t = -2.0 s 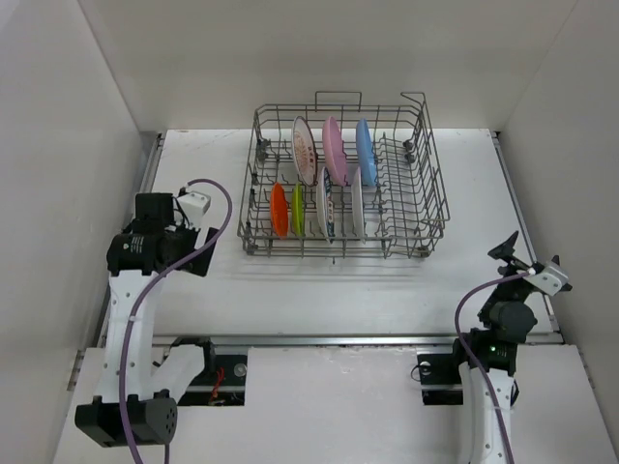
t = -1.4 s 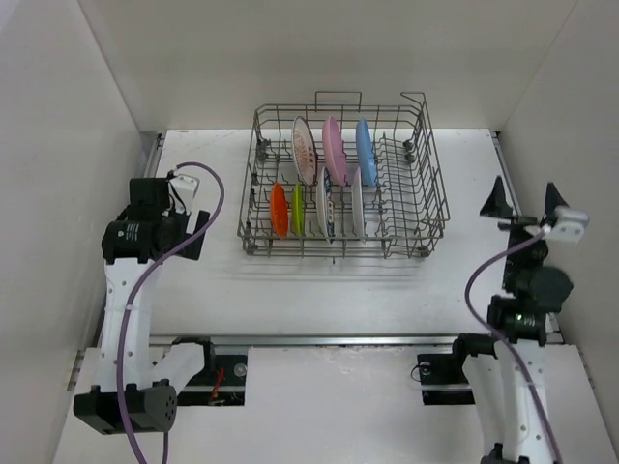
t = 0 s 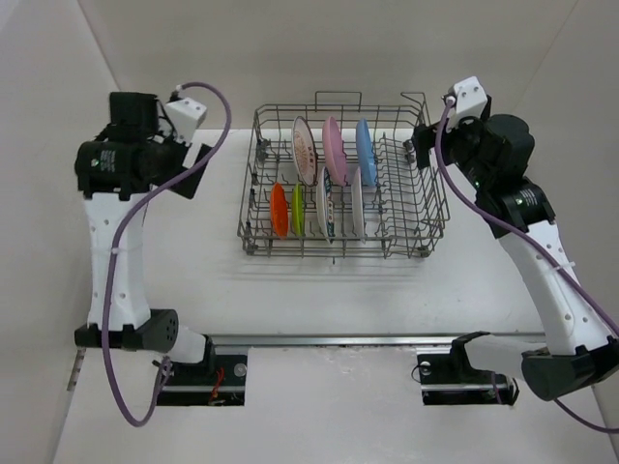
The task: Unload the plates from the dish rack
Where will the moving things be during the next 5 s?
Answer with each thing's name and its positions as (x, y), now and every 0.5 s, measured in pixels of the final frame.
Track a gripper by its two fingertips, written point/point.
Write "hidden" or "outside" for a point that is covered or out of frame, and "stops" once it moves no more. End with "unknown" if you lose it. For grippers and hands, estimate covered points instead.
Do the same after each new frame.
orange plate: (279, 210) (279, 210) (279, 210) (277, 205) (240, 148) (197, 212) (198, 226) (203, 232) stops
white plate with thin dark outline: (358, 204) (358, 204) (358, 204) (357, 204) (357, 204) (357, 204) (357, 204) (357, 204) (365, 195) (364, 145) (327, 287)
robot's left gripper: (149, 161)/(193, 183) (247, 170)/(275, 195) (270, 194)/(276, 198) (271, 185)/(276, 187) (218, 131)/(222, 131) (172, 203)/(175, 202) (175, 220)/(178, 219) (173, 222)/(184, 217) (157, 210)/(178, 204) (165, 213)/(190, 209) (220, 204)/(247, 210)
robot's right gripper: (412, 136)/(451, 118) (433, 145)/(474, 138) (426, 150)/(467, 146) (424, 157)/(464, 152) (402, 147)/(440, 135) (370, 146)/(401, 130) (359, 165)/(386, 154) (352, 190)/(368, 186) (361, 189)/(361, 189) (365, 147)/(366, 147) (323, 308)/(323, 308)

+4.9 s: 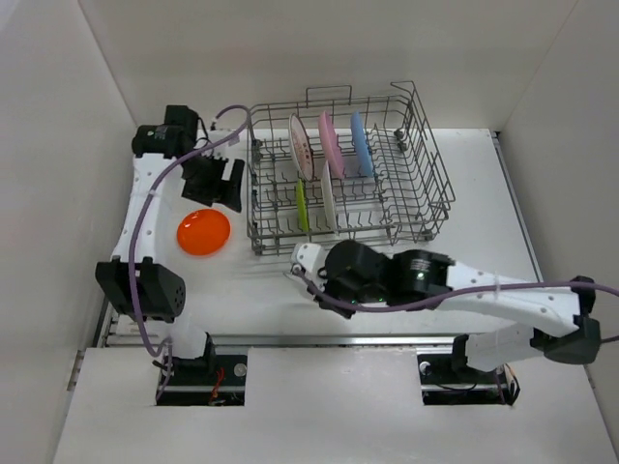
lime green plate: (302, 206) (302, 206) (297, 203) (297, 203) (297, 203) (297, 203) (296, 196) (293, 184) (278, 174) (203, 194) (198, 235)
white plate with thin dark outline: (324, 287) (340, 288) stops
robot's left gripper: (212, 204)/(240, 209) (242, 217)/(256, 219) (247, 211)/(250, 211) (236, 176)/(266, 183) (281, 184)/(307, 199) (292, 193)/(298, 196) (290, 183)/(296, 185) (287, 170)/(292, 173) (270, 158)/(273, 159) (156, 168)/(160, 168) (177, 229)/(179, 228)
robot's right gripper: (320, 302)/(320, 301) (325, 301)/(326, 300) (300, 322)/(319, 298) (280, 286)/(310, 260) (374, 195)/(406, 197) (380, 207)/(412, 212) (367, 204)/(400, 208) (366, 202)/(400, 206) (351, 201)/(383, 202) (310, 192)/(341, 190) (301, 203)/(326, 199)

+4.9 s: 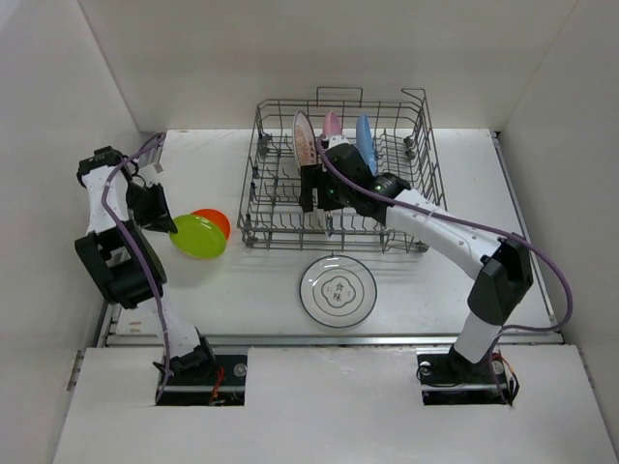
lime green plate: (197, 236) (201, 231) (207, 233) stops
white plate with teal lettered rim: (324, 197) (324, 197) (326, 195) (334, 195) (342, 196) (341, 197) (340, 193) (350, 166) (342, 172) (337, 255) (343, 285)
wire dish rack: (343, 176) (343, 176) (343, 175) (350, 176) stops
robot's left gripper: (175, 231)/(177, 230) (178, 224)/(181, 223) (179, 231)/(187, 227) (175, 234)/(190, 228) (169, 227)/(186, 221) (202, 199)/(227, 198) (246, 197)/(268, 202) (252, 205)/(255, 205) (252, 205)/(255, 206) (260, 205)/(262, 205) (261, 205)/(264, 204)
robot's right gripper: (300, 201)/(327, 197) (306, 202)/(321, 200) (318, 197)/(320, 197) (324, 195)/(326, 194) (332, 200)/(334, 200) (335, 202)/(337, 201) (327, 196)/(329, 196) (338, 160)/(340, 161) (341, 159)/(343, 159) (332, 274)/(334, 273) (323, 297)/(344, 286)

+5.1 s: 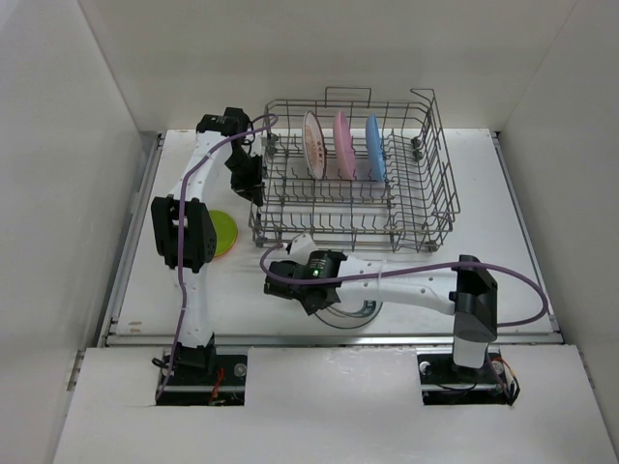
blue plate: (374, 148) (374, 148) (374, 148) (374, 148) (375, 147) (375, 143) (424, 79) (532, 109) (502, 207) (494, 222) (484, 216)
robot's left gripper: (261, 205)/(264, 204) (261, 204)/(264, 204) (261, 205)/(263, 204) (260, 204)/(264, 204) (244, 190)/(265, 192) (219, 191)/(244, 199) (231, 189)/(255, 196) (243, 196)/(266, 202) (255, 201)/(259, 201) stops
robot's right gripper: (320, 299)/(342, 286) (320, 307)/(347, 291) (323, 307)/(350, 291) (330, 208)/(366, 207) (356, 139)/(385, 142) (366, 144)/(369, 144) (400, 83)/(404, 83) (493, 123)/(498, 125) (491, 196)/(495, 198) (479, 206)/(484, 208) (466, 200)/(484, 208)

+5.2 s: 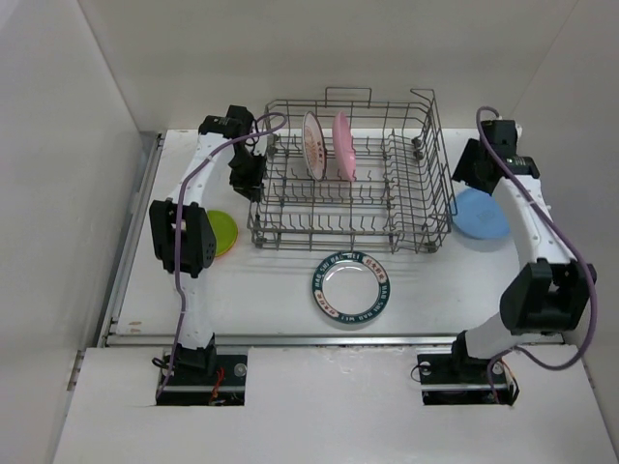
blue plate: (481, 214) (489, 210) (493, 214) (497, 214) (496, 215) (492, 215) (489, 215) (491, 215) (497, 216) stops
pink plate: (343, 145) (342, 147) (342, 148) (341, 142) (360, 113) (436, 84) (530, 143) (508, 196) (498, 211) stops
robot's left gripper: (255, 201)/(259, 201) (254, 201)/(258, 201) (252, 200)/(256, 201) (248, 200)/(257, 202) (255, 186)/(277, 194) (259, 180)/(284, 188) (279, 159)/(312, 173) (279, 158)/(311, 171) (282, 158)/(313, 169) (302, 164)/(307, 165) (298, 153)/(303, 154)
robot's right gripper: (460, 178)/(483, 187) (422, 129)/(448, 133) (338, 152)/(358, 150) (330, 151)/(330, 151) (338, 113)/(339, 113) (408, 77)/(410, 77) (494, 152)/(496, 153) (478, 193)/(480, 194) (468, 194)/(488, 201) (479, 173)/(500, 183) (467, 167)/(490, 176)

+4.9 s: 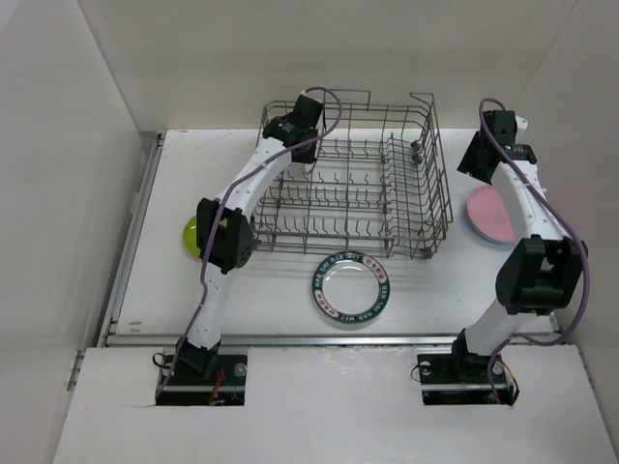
white plate with teal lettered rim: (351, 287) (351, 287) (351, 287) (351, 287) (351, 287) (352, 290) (353, 296) (358, 300) (360, 303) hidden hidden
white plate with orange sunburst: (311, 138) (318, 121) (341, 216) (337, 282) (352, 283) (350, 277) (350, 282) (355, 293) (358, 295) (368, 308) (368, 308)
wire dish rack: (348, 180) (348, 180) (348, 180) (348, 180) (348, 179) (348, 169) (348, 165) stops
robot's left gripper: (300, 159)/(305, 159) (297, 135)/(301, 136) (314, 208)/(316, 210) (312, 276)/(314, 279) (327, 277)/(329, 279) (326, 273)/(328, 275) (326, 276)/(329, 280) (320, 286)/(327, 297) (319, 281)/(329, 299) (325, 289)/(331, 312) (320, 258)/(328, 285)
robot's right gripper: (469, 171)/(491, 181) (467, 157)/(491, 166) (461, 158)/(485, 167) (433, 181)/(456, 187) (425, 185)/(445, 191) (437, 177)/(437, 177) (436, 171)/(436, 171) (435, 171)/(437, 171) (434, 171)/(437, 171) (434, 170)/(436, 170) (438, 165)/(438, 165)

